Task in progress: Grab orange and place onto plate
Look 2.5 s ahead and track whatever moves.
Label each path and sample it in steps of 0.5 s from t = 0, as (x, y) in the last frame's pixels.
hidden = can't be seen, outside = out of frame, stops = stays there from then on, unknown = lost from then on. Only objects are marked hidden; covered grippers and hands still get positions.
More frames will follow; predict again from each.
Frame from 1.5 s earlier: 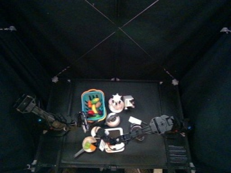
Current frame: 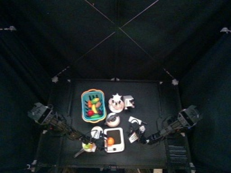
orange: (110, 141) (110, 141) (111, 140) (110, 138) (105, 133) (100, 133)
robot's left gripper: (106, 145) (108, 143) (109, 141) (108, 137) (100, 133) (98, 134)

